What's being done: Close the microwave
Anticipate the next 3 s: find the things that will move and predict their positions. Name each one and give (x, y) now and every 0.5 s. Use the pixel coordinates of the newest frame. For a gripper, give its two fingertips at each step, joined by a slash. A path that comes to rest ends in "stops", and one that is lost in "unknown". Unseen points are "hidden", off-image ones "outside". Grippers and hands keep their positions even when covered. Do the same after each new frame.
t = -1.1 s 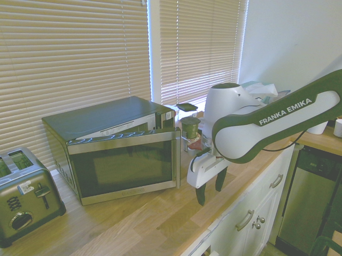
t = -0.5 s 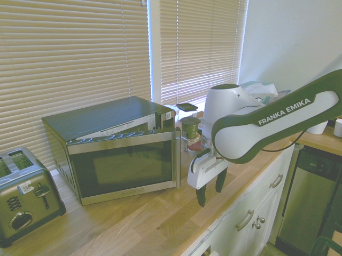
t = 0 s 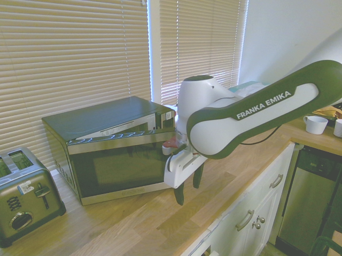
black and silver microwave: (112, 151) (111, 151) (110, 149) (109, 146) stops
robot gripper: (181, 204)/(196, 188) (152, 190)/(170, 175) (132, 167)/(154, 155) (124, 154)/(149, 145) (125, 151)/(149, 142) (154, 159)/(173, 150) (175, 169)/(192, 161)

